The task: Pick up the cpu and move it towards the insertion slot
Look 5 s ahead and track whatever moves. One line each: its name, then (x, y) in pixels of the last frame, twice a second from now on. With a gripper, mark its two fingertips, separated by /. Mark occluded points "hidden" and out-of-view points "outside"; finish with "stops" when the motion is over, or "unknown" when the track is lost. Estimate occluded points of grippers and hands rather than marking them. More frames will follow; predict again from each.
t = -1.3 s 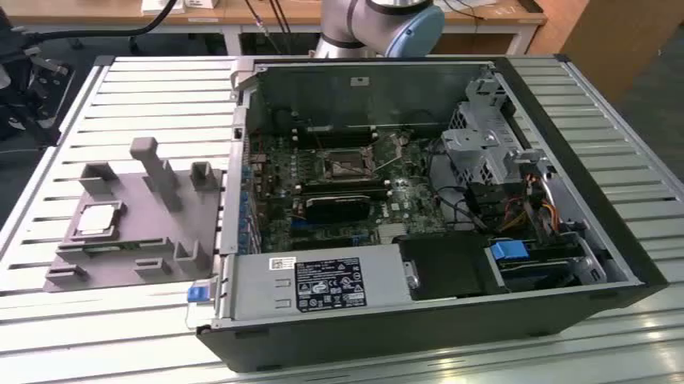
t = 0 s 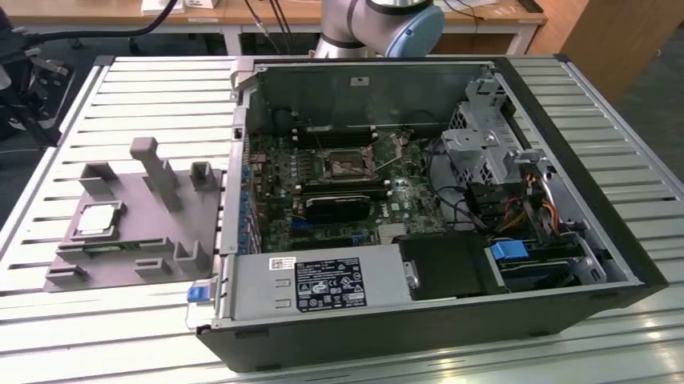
gripper: (54, 141)/(53, 141) (56, 143)/(55, 143) (58, 148)/(58, 148) (61, 152)/(61, 152) (65, 158)/(65, 158) (69, 163)/(68, 163) (72, 168)/(72, 168) (73, 172)/(73, 172) (75, 177)/(75, 177) (76, 180)/(76, 180) (77, 183)/(77, 183)

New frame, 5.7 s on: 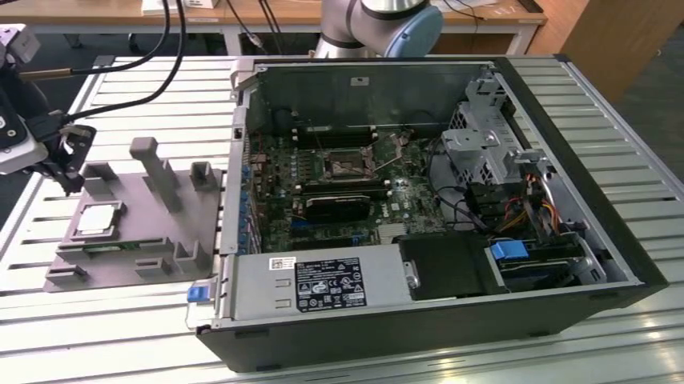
gripper: (78, 187)/(78, 187) (80, 190)/(80, 190) (81, 192)/(81, 192) (83, 195)/(83, 195) (85, 197)/(85, 197) (87, 200)/(87, 200) (89, 204)/(89, 204) (90, 208)/(90, 208) (92, 212)/(92, 212) (94, 215)/(94, 215) (95, 218)/(95, 218)

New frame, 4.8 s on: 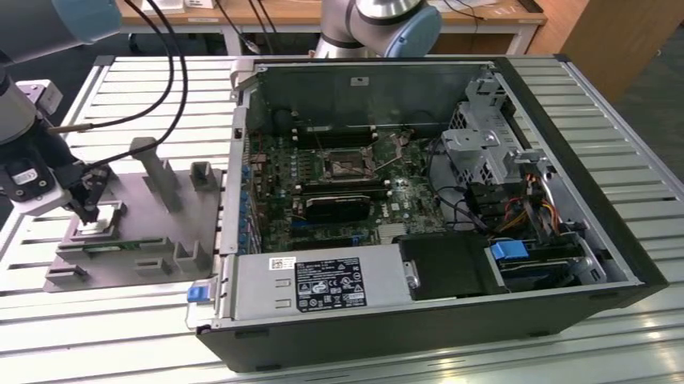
gripper: (95, 217)/(95, 217) (95, 218)/(95, 218) (97, 218)/(94, 219) (104, 218)/(86, 219) (110, 216)/(79, 220) (113, 215)/(78, 218) (115, 216)/(80, 219) (116, 217)/(81, 221) stops

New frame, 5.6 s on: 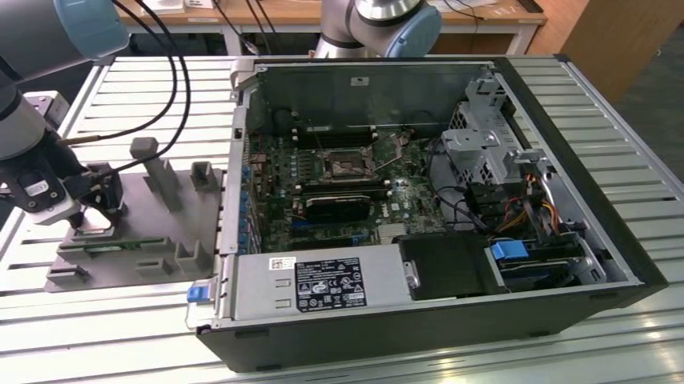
silver square CPU: (96, 219) (94, 216) (91, 214) (86, 210) (82, 205) (77, 201) (73, 197) (69, 193) (64, 188) (60, 182) (55, 177)
gripper: (116, 219)/(85, 223) (114, 217)/(82, 220) (111, 214)/(79, 217) (108, 210)/(76, 213) (104, 206)/(72, 209) (101, 202)/(68, 205) (98, 198)/(64, 201) (94, 193)/(60, 197) (90, 188)/(55, 191) (85, 182)/(49, 186) (80, 177)/(44, 180)

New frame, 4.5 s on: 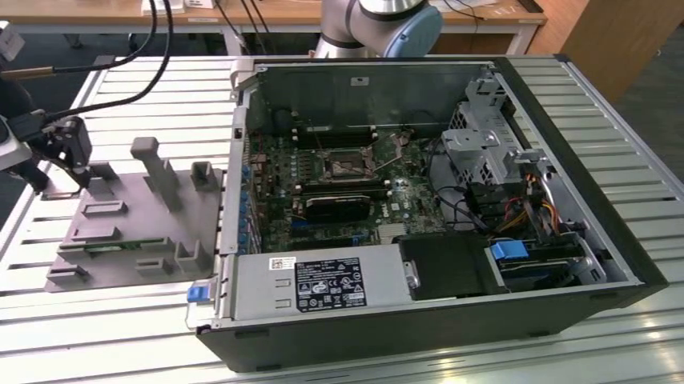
silver square CPU: (60, 182) (55, 177) (49, 172) (44, 166) (39, 161) (34, 155) (27, 148) (21, 141) (15, 134) (9, 127) (2, 119)
gripper: (85, 182)/(49, 186) (80, 177)/(44, 180) (76, 171)/(38, 174) (72, 166)/(34, 169) (67, 161)/(29, 164) (62, 155)/(23, 158) (57, 148)/(17, 152) (51, 141)/(10, 144) (45, 133)/(2, 136) (38, 125)/outside (31, 117)/outside

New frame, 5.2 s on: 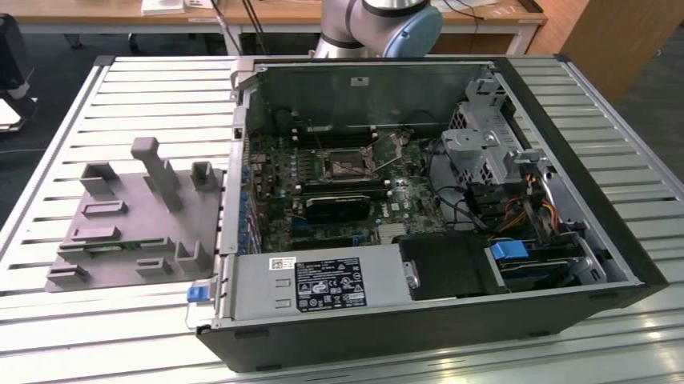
silver square CPU: (0, 115) (1, 107) (1, 101) (1, 99) (2, 96) (7, 93) (27, 92) (47, 92) (66, 91) (84, 91) (98, 91)
gripper: (28, 113)/outside (21, 104)/outside (13, 94)/outside (11, 92)/outside (19, 92)/outside (37, 91)/outside (57, 91)/(10, 94) (75, 90)/(29, 93) (94, 90)/(48, 93) (112, 89)/(67, 92) (130, 89)/(85, 92)

